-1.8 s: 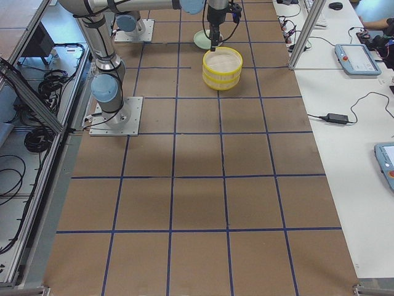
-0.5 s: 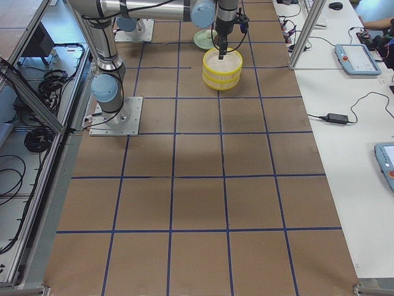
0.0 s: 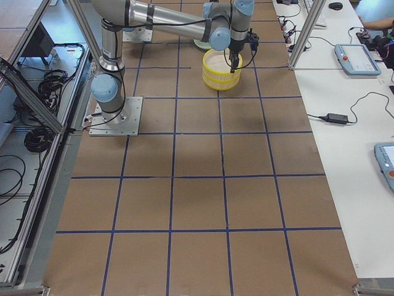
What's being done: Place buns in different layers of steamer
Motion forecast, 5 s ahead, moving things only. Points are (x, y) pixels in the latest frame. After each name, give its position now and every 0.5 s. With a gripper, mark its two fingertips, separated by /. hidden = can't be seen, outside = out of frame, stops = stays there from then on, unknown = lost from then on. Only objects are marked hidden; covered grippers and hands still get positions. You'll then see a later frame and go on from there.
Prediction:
yellow steamer layer: (222, 64) (222, 64) (222, 64) (223, 63) (224, 61) (225, 65) (227, 78) (229, 90) stops
right gripper: (232, 73)/(234, 69) (230, 78)/(231, 74) (227, 82)/(228, 79) (227, 78)/(228, 75) (226, 74)/(227, 72) (227, 77)/(228, 75) (231, 90)/(232, 87) (235, 103)/(236, 100) stops
left gripper: outside outside (213, 28)/(213, 25) (214, 31)/(214, 28) (215, 34)/(215, 31) (217, 36)/(217, 33) (220, 36)/(220, 34) (223, 37)/(223, 34) (224, 38)/(224, 36) (225, 40)/(225, 38) (225, 42)/(225, 39)

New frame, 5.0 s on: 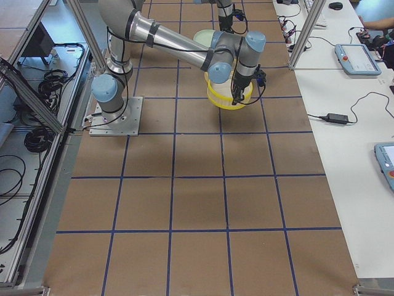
yellow steamer layer: (230, 92) (228, 82) (226, 72) (225, 65) stops
right gripper: (234, 105)/(235, 102) (231, 95)/(232, 92) (227, 84)/(228, 82) (225, 77)/(226, 74) (225, 77)/(226, 74) (224, 77)/(225, 75) (223, 77)/(225, 75) (222, 78)/(224, 75) (223, 79)/(225, 75) (224, 67)/(226, 64) (223, 58)/(225, 55)
left gripper: (225, 42)/(225, 39) (224, 40)/(224, 37) (223, 37)/(223, 35) (222, 36)/(222, 33) (222, 35)/(222, 33) (223, 32)/(223, 29) (223, 28)/(223, 26) (224, 25)/(224, 23) (225, 23)/(225, 20) outside outside

